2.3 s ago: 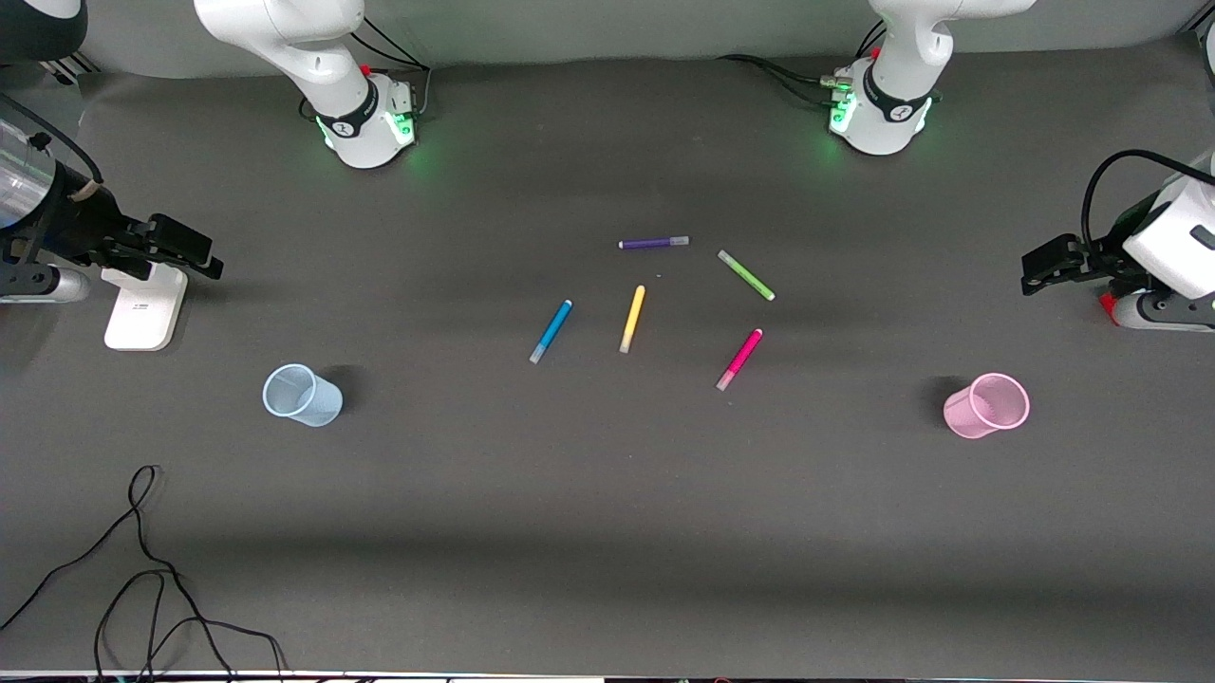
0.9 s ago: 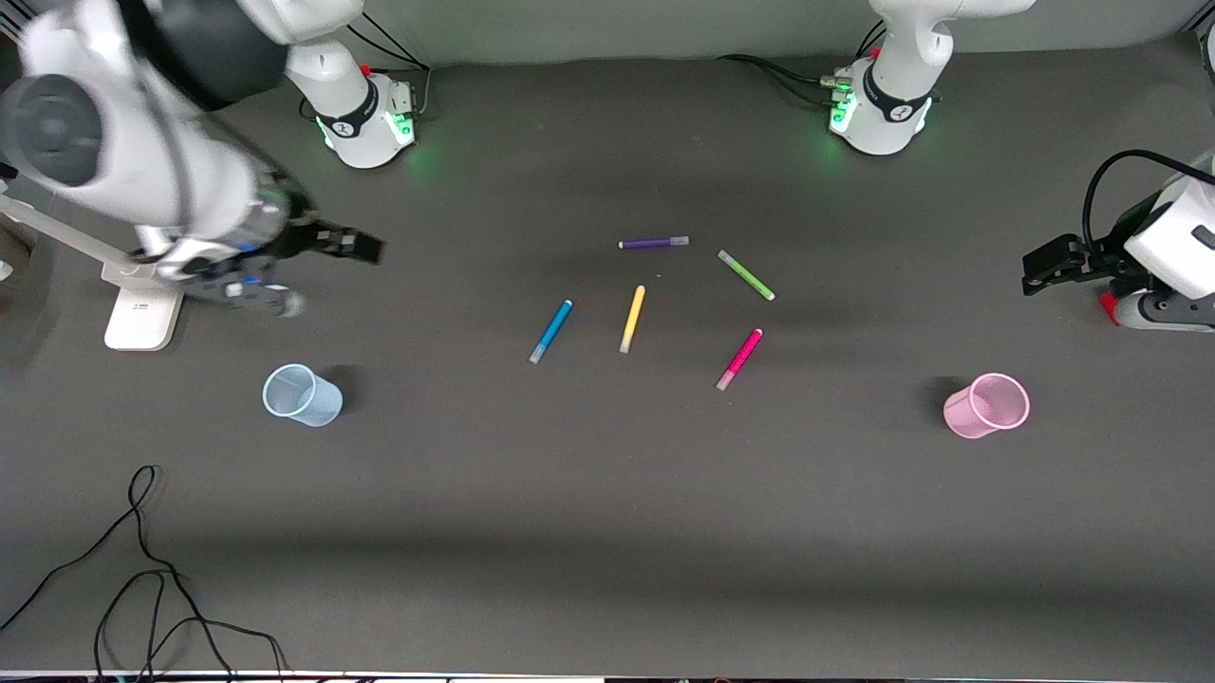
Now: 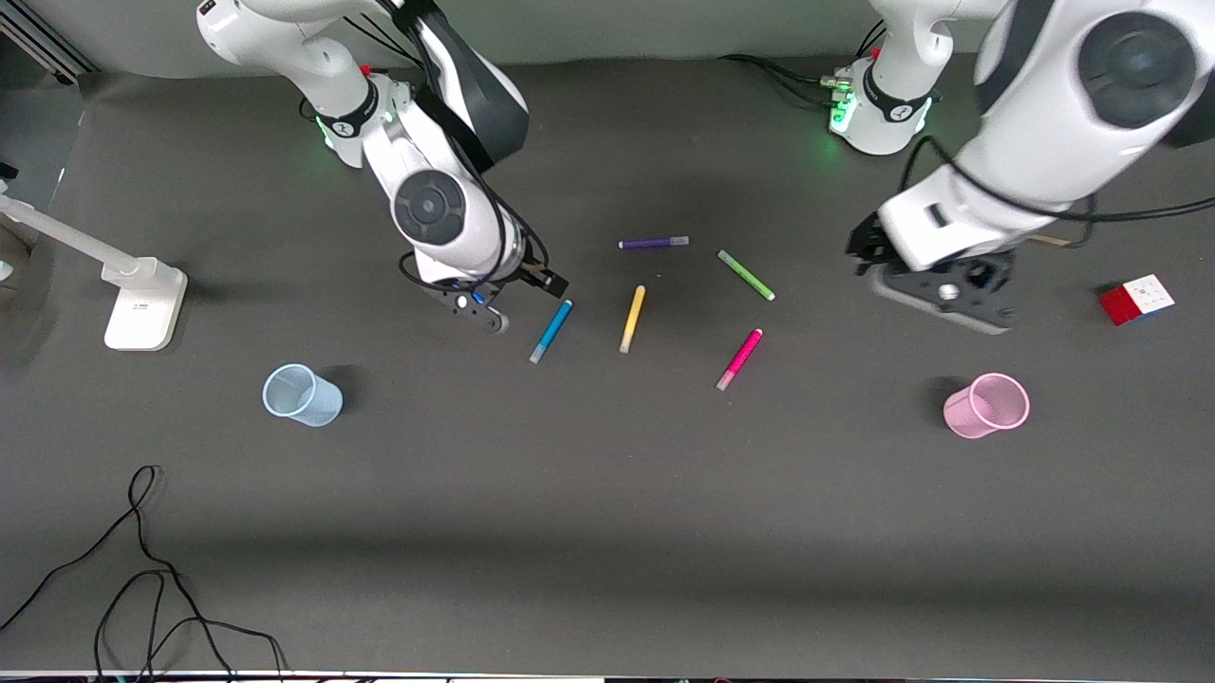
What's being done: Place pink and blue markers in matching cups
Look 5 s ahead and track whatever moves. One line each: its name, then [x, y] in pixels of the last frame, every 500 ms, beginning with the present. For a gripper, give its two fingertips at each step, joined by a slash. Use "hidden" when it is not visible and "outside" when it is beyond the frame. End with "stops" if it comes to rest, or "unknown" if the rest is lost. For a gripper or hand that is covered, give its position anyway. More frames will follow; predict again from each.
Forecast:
blue marker: [551, 330] [551, 330] [551, 330] [544, 329] [504, 345] [357, 324] [206, 298] [231, 318] [257, 337] [278, 355] [287, 369]
pink marker: [738, 359] [738, 359] [738, 359] [738, 359] [738, 359] [738, 359] [745, 360] [802, 373] [858, 387] [915, 393] [973, 378]
robot's left gripper: [863, 270]/[936, 296] [820, 302]/[885, 329] [770, 327]/[823, 353] [748, 347]/[794, 372] [738, 341]/[782, 364] [735, 341]/[778, 364] [743, 350]/[771, 363] [754, 358]/[763, 362] [785, 380]/[795, 383] [943, 365]/[956, 365] [1060, 336]/[1073, 335]
robot's right gripper: [506, 256]/[553, 285] [521, 290]/[561, 318] [540, 298]/[576, 322] [553, 301]/[566, 310] [536, 315]/[543, 321] [399, 325]/[406, 335] [229, 238]/[234, 250] [234, 253]/[239, 260] [267, 288]/[272, 294] [281, 314]/[286, 320] [283, 321]/[293, 332]

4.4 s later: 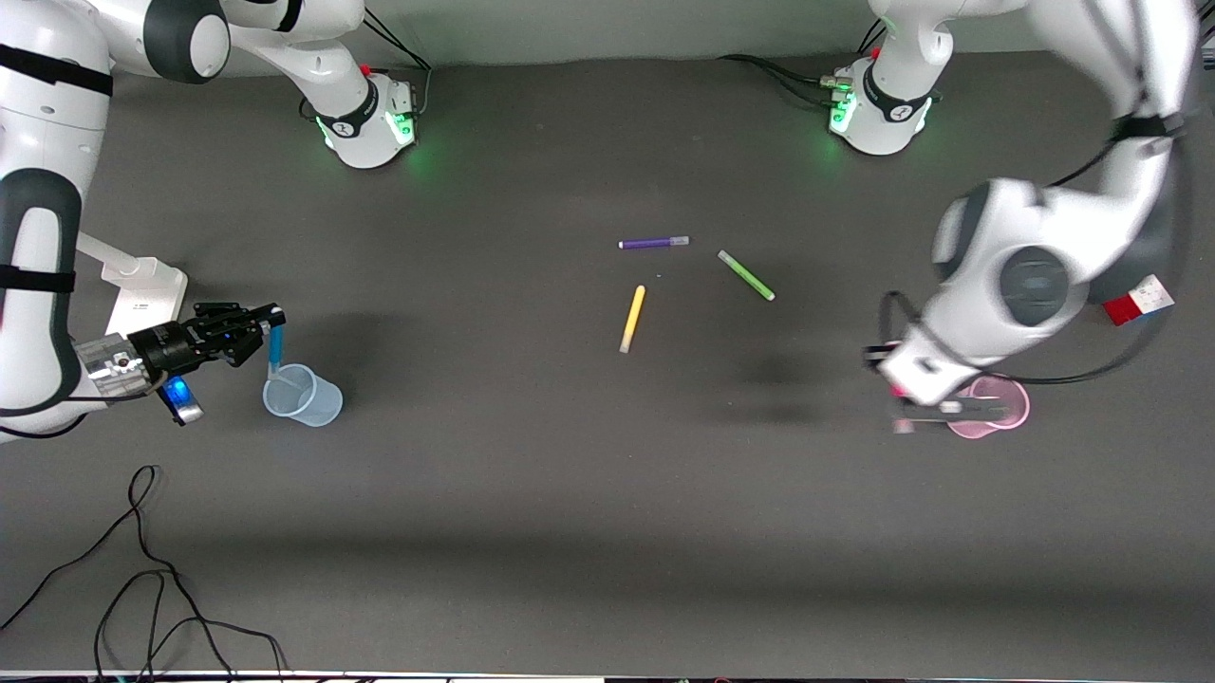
blue marker: [275, 351] [285, 365] [295, 379] stops
pink marker: [900, 397] [958, 382] [1015, 367] [1038, 364] [1015, 375] [996, 391] [989, 398] stops
robot's left gripper: [892, 372]/[904, 372] [1062, 341]/[1075, 340] [1053, 331]/[1066, 331] [1026, 348]/[1038, 349] [1004, 359]/[1015, 358] [989, 378]/[1016, 377] [1003, 390]/[1062, 388] [1055, 366]/[1127, 364] [1053, 321]/[1131, 322] [1030, 290]/[1112, 294] [1029, 285]/[1110, 289]
robot's right gripper: [278, 309]/[284, 315] [286, 322]/[291, 329] [269, 317]/[292, 344] [217, 317]/[246, 344] [101, 290]/[143, 313] [69, 273]/[131, 291] [141, 262]/[204, 269] [131, 251]/[196, 258] [125, 252]/[190, 259] [110, 253]/[177, 260] [111, 254]/[177, 261]

